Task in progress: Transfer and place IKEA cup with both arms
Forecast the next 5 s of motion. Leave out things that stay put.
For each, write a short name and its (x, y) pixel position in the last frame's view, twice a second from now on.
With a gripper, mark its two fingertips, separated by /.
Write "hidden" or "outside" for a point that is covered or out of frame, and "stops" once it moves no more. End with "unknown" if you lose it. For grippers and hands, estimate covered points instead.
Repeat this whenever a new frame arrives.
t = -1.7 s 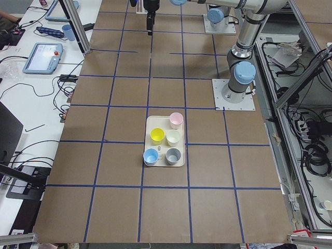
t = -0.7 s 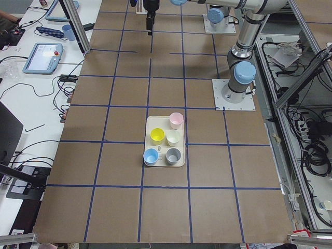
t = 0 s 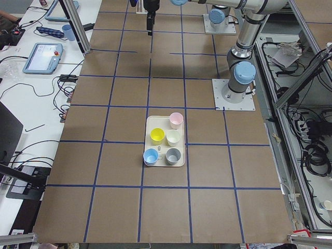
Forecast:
robot's left gripper: (150, 36)/(152, 26) (150, 36)/(152, 23) (151, 38)/(151, 22) (151, 33)/(150, 16) (151, 24)/(152, 8) (157, 18)/(157, 3) (162, 12)/outside (165, 6)/outside (166, 3)/outside (166, 1)/outside outside

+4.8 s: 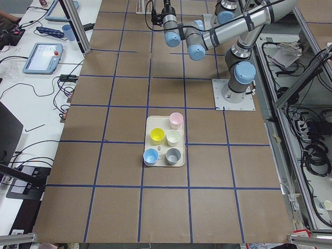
light blue cup: hidden hidden hidden hidden hidden hidden hidden (165, 13) (162, 34) (160, 55) (158, 76)
robot's left gripper: (166, 0)/outside outside outside outside outside outside outside (164, 20)/(164, 20) (160, 47)/(160, 47) (158, 72)/(158, 71) (154, 96)/(154, 96)

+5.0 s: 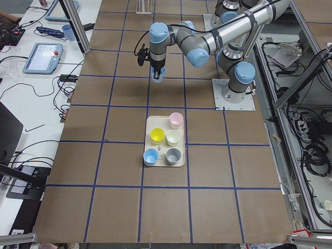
light blue cup: (158, 75) (156, 93) (154, 112) (153, 119) stops
robot's left gripper: (154, 95)/(154, 95) (152, 116)/(152, 115) (151, 123)/(152, 123) (152, 125)/(152, 124) (150, 129)/(154, 121) (149, 127)/(153, 116) (143, 99)/(147, 88) (146, 63)/(149, 51) (154, 47)/(156, 36) (154, 44)/(154, 33) (152, 42)/(154, 31)

